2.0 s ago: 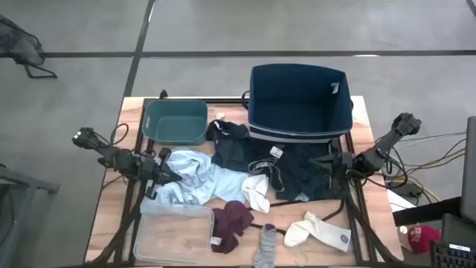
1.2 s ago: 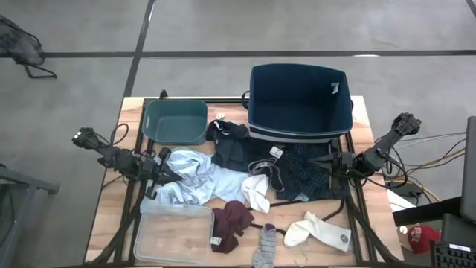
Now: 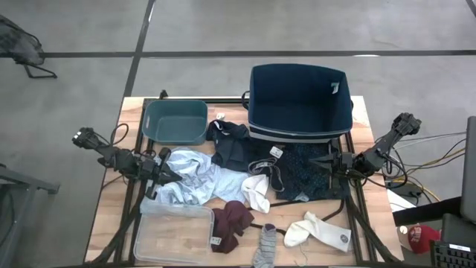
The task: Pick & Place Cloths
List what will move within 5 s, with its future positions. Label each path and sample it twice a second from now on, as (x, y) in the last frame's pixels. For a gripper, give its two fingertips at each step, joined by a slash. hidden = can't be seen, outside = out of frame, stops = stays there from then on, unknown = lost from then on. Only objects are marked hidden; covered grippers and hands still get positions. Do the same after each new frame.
robot's right gripper: (307, 161)/(307, 161) (307, 161)/(307, 161) (309, 153)/(309, 153) (312, 162)/(312, 162) (307, 182)/(307, 182) (309, 185)/(314, 180) (308, 179)/(323, 170) (308, 180)/(321, 174) (311, 179)/(315, 178) (302, 182)/(303, 182) (293, 159)/(293, 159)

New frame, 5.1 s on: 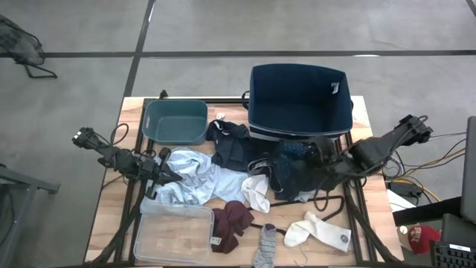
dark blue dotted shirt: (300, 168) (309, 141) (318, 113) (322, 104) (321, 107) (314, 134) (309, 136) stops
robot's right gripper: (292, 154)/(292, 154) (306, 111)/(306, 111) (333, 62)/(333, 62) (363, 22)/(364, 22) (336, 34)/(336, 34) (298, 88)/(301, 86) (283, 111)/(293, 103) (296, 139)/(307, 129) (305, 164)/(318, 157) (314, 159)/(325, 156) (316, 154)/(320, 153)

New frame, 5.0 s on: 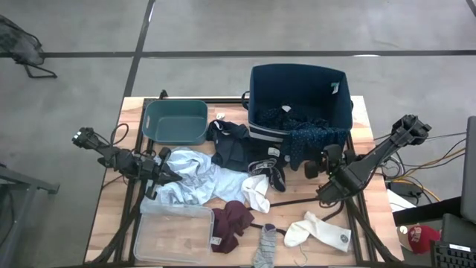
dark blue dotted shirt: (306, 136) (309, 126) (313, 116) (317, 106) (310, 110) (302, 115) (295, 119) (291, 117) stops
robot's left gripper: (182, 179)/(181, 180) (182, 179)/(181, 180) (182, 179)/(181, 180) (182, 179)/(181, 180) (182, 179)/(181, 180) (182, 179)/(181, 180) (182, 179)/(181, 180) (182, 179)/(181, 180) (182, 178)/(182, 178) (176, 162)/(176, 162) (156, 127)/(156, 127)
robot's right gripper: (316, 154)/(320, 153) (309, 152)/(309, 152) (319, 105)/(319, 105) (344, 48)/(344, 48) (353, 10)/(353, 10) (310, 65)/(310, 65) (290, 106)/(293, 104) (288, 109)/(296, 103) (269, 110)/(276, 103) (261, 129)/(264, 124) (253, 130)/(254, 130)

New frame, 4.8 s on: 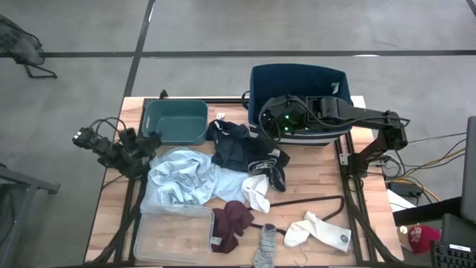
light blue shirt: (193, 182) (193, 182) (193, 182) (193, 182) (193, 182) (193, 182) (193, 182) (195, 180) (200, 166) (208, 150) (216, 140)
robot's left gripper: (163, 135)/(163, 136) (161, 128)/(161, 128) (177, 137)/(179, 143) (178, 162)/(188, 175) (172, 174)/(185, 182) (176, 183)/(187, 189) (186, 183)/(187, 184) (193, 167)/(194, 167) (198, 147)/(199, 147) (206, 128)/(207, 128) (230, 131)/(231, 132)
robot's right gripper: (256, 129)/(256, 129) (253, 132)/(253, 132) (253, 132)/(253, 132) (252, 133)/(252, 133) (251, 141)/(251, 140) (251, 140)/(251, 140) (250, 141)/(250, 141) (246, 141)/(246, 141) (237, 143)/(238, 142) (220, 154)/(224, 142) (208, 157)/(214, 140)

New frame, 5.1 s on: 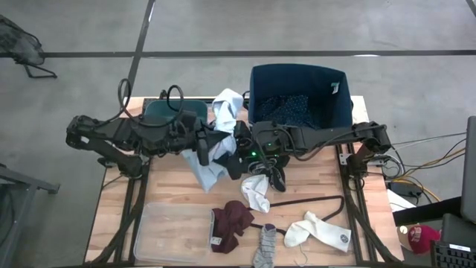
light blue shirt: (217, 138) (233, 132) (255, 111) (278, 96) (299, 92) (320, 88) (315, 61) (299, 88) (294, 107) (290, 114) (289, 114)
robot's left gripper: (231, 131)/(231, 132) (229, 138)/(229, 140) (218, 131)/(218, 139) (217, 121)/(222, 128) (225, 125)/(230, 130) (228, 128)/(233, 132) stops
robot's right gripper: (208, 155)/(213, 141) (219, 134)/(219, 134) (263, 85)/(263, 85) (281, 87)/(281, 87) (322, 75)/(322, 75) (341, 37)/(341, 37) outside (303, 71)/(303, 70) (294, 102)/(299, 99) (286, 105)/(296, 97) (282, 139)/(288, 130)

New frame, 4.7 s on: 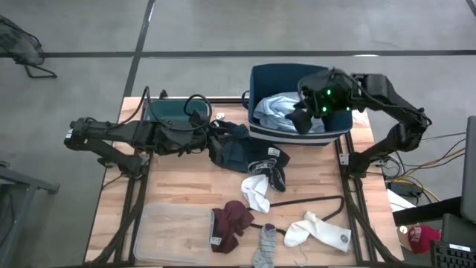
robot's left gripper: (229, 129)/(233, 134) (229, 129)/(234, 135) (230, 130)/(234, 135) (230, 133)/(234, 138) (231, 136)/(235, 141) (231, 136)/(235, 142) (231, 136)/(235, 142) (231, 136)/(235, 142) (231, 136)/(235, 142) (231, 140)/(235, 145) (231, 140)/(235, 146)
robot's right gripper: (284, 118)/(292, 108) (282, 156)/(288, 147) (283, 185)/(290, 175) (291, 199)/(296, 190) (279, 193)/(288, 186) (278, 181)/(287, 177) (279, 179)/(285, 176) (282, 180)/(282, 180) (280, 181)/(280, 181) (278, 183)/(278, 183) (270, 182)/(270, 182)

